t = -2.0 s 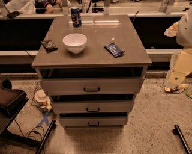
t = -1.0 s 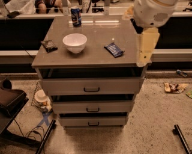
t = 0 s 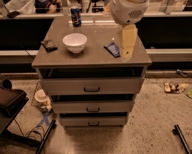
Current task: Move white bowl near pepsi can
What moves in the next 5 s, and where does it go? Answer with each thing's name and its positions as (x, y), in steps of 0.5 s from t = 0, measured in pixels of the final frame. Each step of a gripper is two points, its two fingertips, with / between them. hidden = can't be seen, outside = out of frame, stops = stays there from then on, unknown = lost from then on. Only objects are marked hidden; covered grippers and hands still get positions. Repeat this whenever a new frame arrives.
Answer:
white bowl: (75, 43) (75, 43) (75, 43) (75, 43) (75, 43) (75, 44) (75, 48) (75, 48) (76, 49) (76, 46) (78, 34)
robot gripper with yellow fingers: (125, 60)/(104, 16) (110, 58)/(90, 20) (95, 56)/(77, 25) (89, 57)/(71, 30) (86, 58)/(68, 34) (83, 61)/(72, 36) (82, 63)/(75, 50) (81, 63)/(77, 54) (81, 64)/(78, 59) (82, 57)/(79, 53) (84, 38)/(81, 35)

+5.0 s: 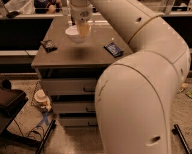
white bowl: (78, 34) (79, 23) (76, 20) (81, 19) (87, 18) (91, 18) (91, 21) (92, 21) (92, 22) (90, 24) (89, 25)
robot gripper with yellow fingers: (84, 38)/(81, 35) (85, 28)/(82, 25) (82, 25)/(79, 22) (87, 24)/(84, 21) (92, 23)/(89, 20) (95, 24)/(92, 21) (95, 27)/(92, 25) (96, 28)/(93, 25) (95, 29)/(93, 26) (94, 31)/(91, 28) (92, 33)/(90, 29)

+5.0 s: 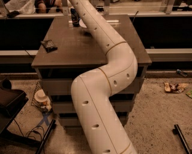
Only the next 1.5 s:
robot gripper with yellow fingers: (92, 33)/(90, 29) (94, 36)/(88, 27) (95, 40)/(87, 24) (95, 42)/(86, 23)

